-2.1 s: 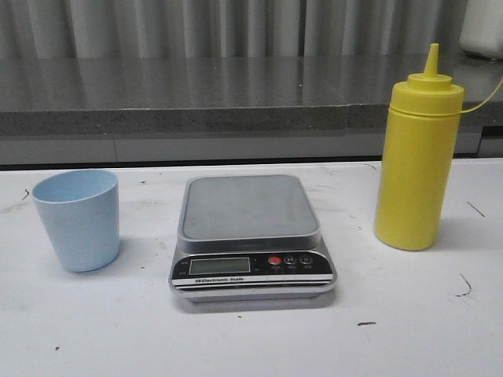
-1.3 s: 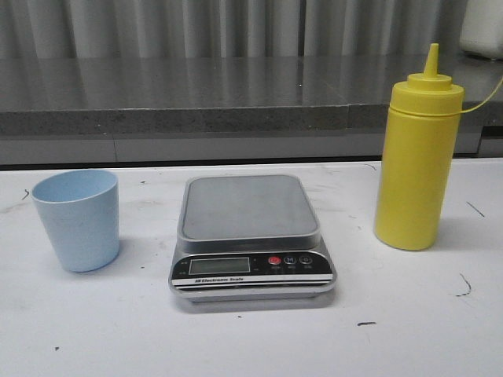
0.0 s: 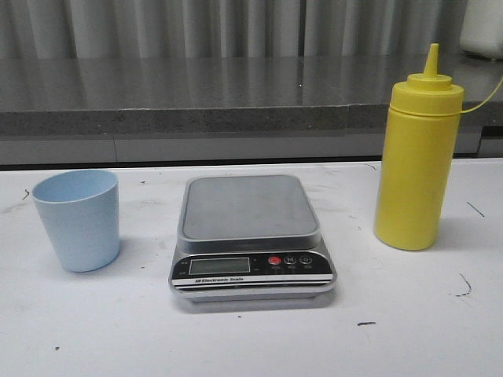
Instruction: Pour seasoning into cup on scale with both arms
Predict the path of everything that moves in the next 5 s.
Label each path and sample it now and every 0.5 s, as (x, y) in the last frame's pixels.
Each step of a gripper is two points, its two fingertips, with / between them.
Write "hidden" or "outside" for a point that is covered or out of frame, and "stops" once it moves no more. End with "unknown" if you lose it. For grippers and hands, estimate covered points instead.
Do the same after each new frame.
light blue plastic cup: (79, 220) (79, 220) (79, 220) (79, 220) (79, 220) (79, 220) (79, 220) (79, 220) (79, 220) (88, 218) (102, 173)
robot's left gripper: outside outside outside outside outside outside (55, 99)/(108, 107) (102, 191)/(148, 206) (108, 226)/(150, 244) (125, 231)/(130, 233) (139, 174)/(141, 174)

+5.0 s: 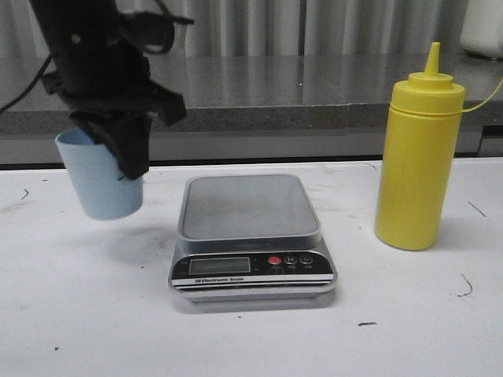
light blue plastic cup: (101, 173) (177, 151) (216, 149) (231, 160) (243, 168) stops
robot's left gripper: (139, 174)/(141, 175) (209, 128)/(210, 129) (267, 166)/(269, 166) (261, 168)/(279, 176) (264, 109)/(303, 119) (195, 57)/(221, 62) outside outside outside stops

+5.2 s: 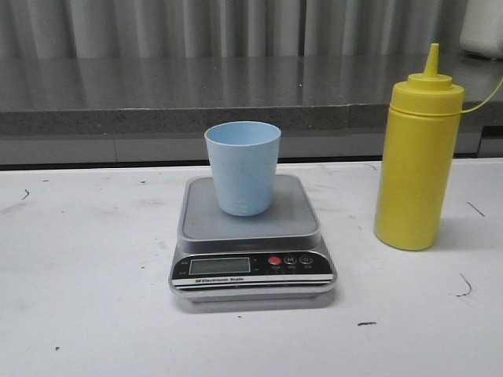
yellow squeeze bottle: (418, 157) (418, 157) (418, 157) (418, 157) (418, 157) (418, 157) (418, 157) (417, 157) (416, 156) (401, 131) (374, 85)
robot's right gripper: outside outside outside outside outside (453, 170)/outside (401, 198)/(460, 205) (384, 185)/(438, 193) (365, 192)/(416, 199) (368, 188)/(412, 195) (364, 121)/(408, 110)

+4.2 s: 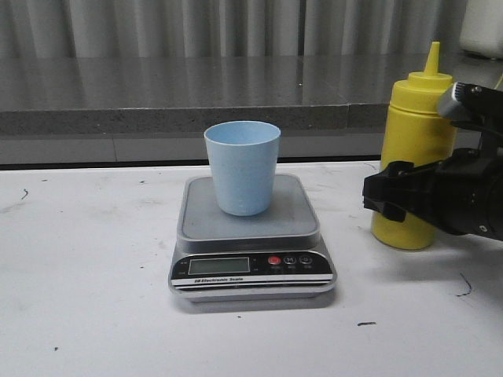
yellow squeeze bottle: (415, 156) (389, 110) (363, 64) (340, 29) (333, 35) (330, 32) (336, 37) (358, 43) (408, 110) (429, 155) (423, 157)
robot's right gripper: (368, 189)/(412, 196) (368, 179)/(412, 181) (354, 105)/(394, 84) (344, 70)/(364, 26) (333, 49)/(333, 0) (335, 49)/(329, 2) (332, 58)/(367, 30) (304, 75)/(344, 73) (379, 158)/(428, 153) (386, 186)/(434, 190) (378, 188)/(425, 191)

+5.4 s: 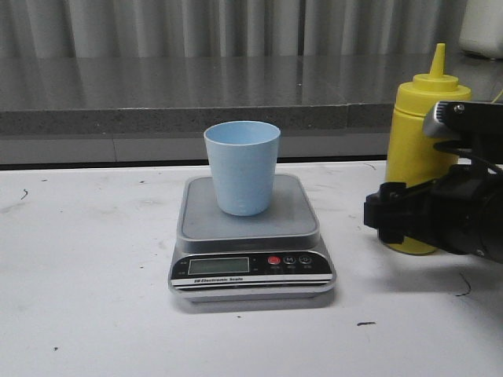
robot's right gripper: (372, 203)/(426, 204) (397, 249)/(456, 246) (444, 242)/(444, 242) (483, 136)/(483, 136) outside outside stops

